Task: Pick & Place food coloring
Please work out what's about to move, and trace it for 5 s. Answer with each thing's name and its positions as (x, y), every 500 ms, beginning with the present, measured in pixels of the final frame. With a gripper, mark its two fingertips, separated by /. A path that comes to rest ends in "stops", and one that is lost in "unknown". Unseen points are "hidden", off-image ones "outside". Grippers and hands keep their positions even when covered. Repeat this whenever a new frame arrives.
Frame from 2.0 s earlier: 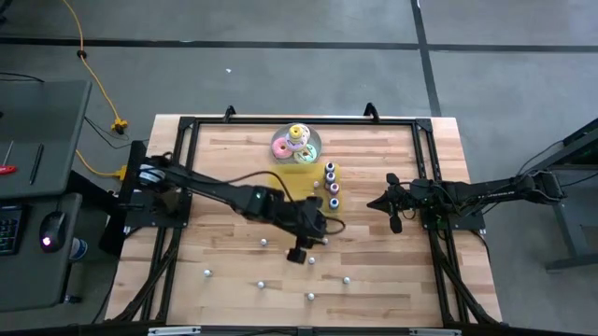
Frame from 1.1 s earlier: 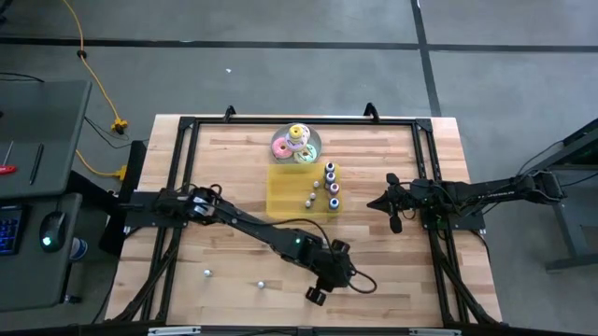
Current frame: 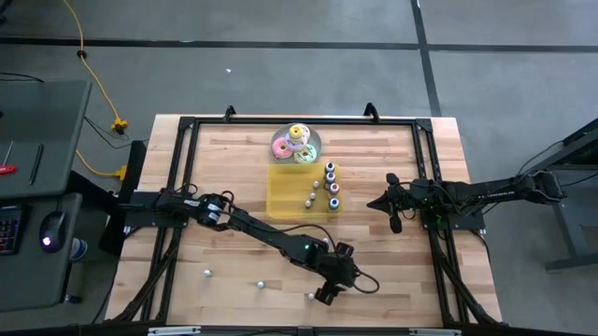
small white-capped food coloring bottle: hidden hidden hidden hidden hidden hidden hidden (309, 252) (301, 229) (288, 190) (293, 178)
left gripper: (343, 289)/(354, 274) (342, 287)/(352, 273) (343, 285)/(350, 275) (344, 283)/(349, 277) (343, 283)/(347, 277) (340, 283)/(345, 277) (333, 276)/(337, 270) (316, 262)/(319, 255) (301, 233)/(303, 226) (289, 194)/(291, 187) (294, 182)/(295, 176)

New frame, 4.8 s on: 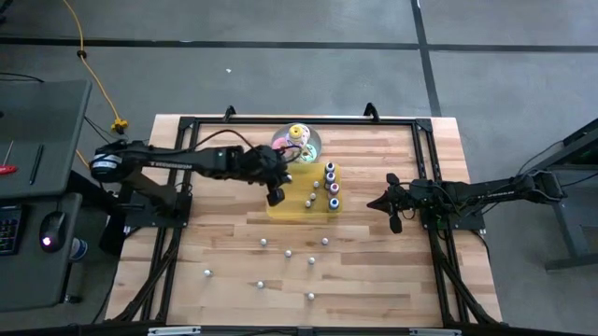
small white-capped food coloring bottle: (289, 177) (299, 180) (305, 183) (309, 185) (309, 186) hidden (309, 188) stops
left gripper: (290, 181)/(291, 175) (300, 184)/(302, 177) (305, 186)/(307, 179) (309, 189)/(311, 181) (310, 190)/(312, 180) (313, 185)/(313, 170) (301, 177)/(299, 161) (275, 188)/(274, 174) (268, 215)/(272, 202) (290, 239)/(298, 227) (312, 241)/(325, 234)

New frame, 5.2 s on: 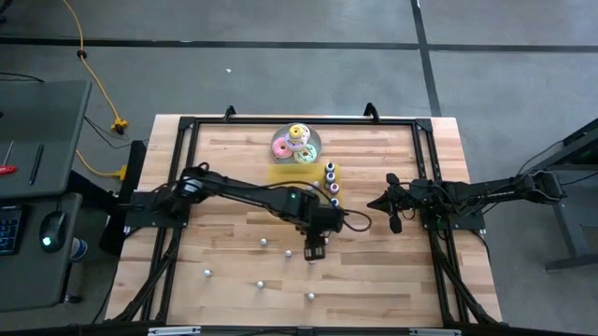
left gripper: (318, 239)/(334, 236) (318, 241)/(334, 234) (318, 242)/(333, 235) (318, 244)/(332, 236) (320, 244)/(330, 237) (321, 243)/(328, 239) (321, 242)/(328, 239) (321, 242)/(328, 239) (320, 239)/(327, 239) (310, 236)/(316, 239) (297, 227)/(302, 230)

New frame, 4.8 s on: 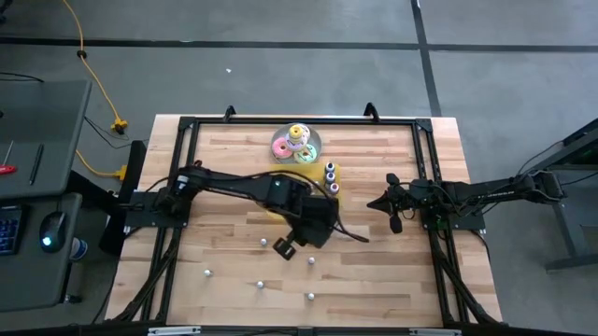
small white-capped food coloring bottle: hidden hidden hidden (287, 177) hidden hidden hidden hidden hidden hidden (307, 179)
left gripper: (299, 234)/(305, 238) (294, 216)/(299, 217) (289, 198)/(294, 196) (284, 180)/(289, 175) (293, 174)/(299, 171) (298, 173)/(304, 171) (301, 175)/(306, 172) (303, 178)/(309, 174) (304, 181)/(311, 175) (303, 178)/(314, 171) (299, 178)/(311, 169)

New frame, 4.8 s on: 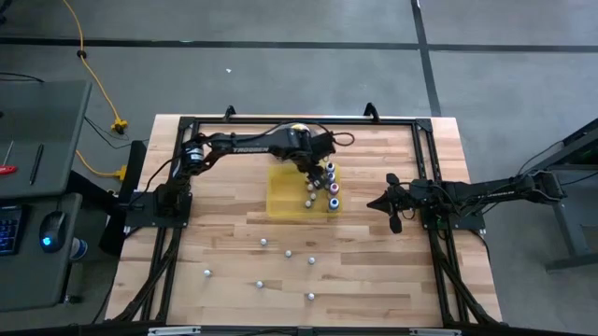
left gripper: (303, 176)/(316, 168) (293, 180)/(304, 172) (277, 190)/(288, 182) (240, 222)/(252, 213) (218, 240)/(231, 231) (209, 259)/(222, 250) (202, 275)/(215, 265) (203, 277)/(214, 268) stops

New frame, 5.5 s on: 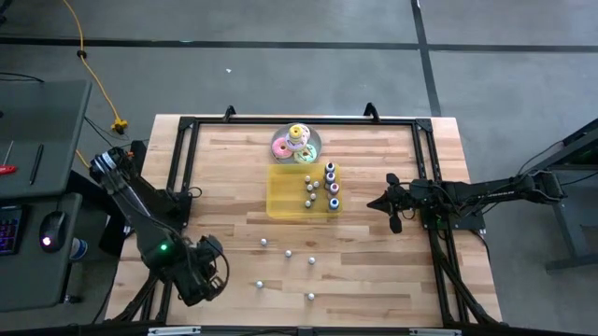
small white-capped food coloring bottle: hidden (227, 276) (246, 265) hidden hidden hidden hidden hidden hidden hidden hidden
left gripper: (207, 278)/(214, 273) (226, 280)/(231, 273) (250, 259)/(255, 252) (272, 214)/(275, 208) (293, 196)/(297, 190) (313, 183)/(316, 177) (315, 181)/(319, 175) stops

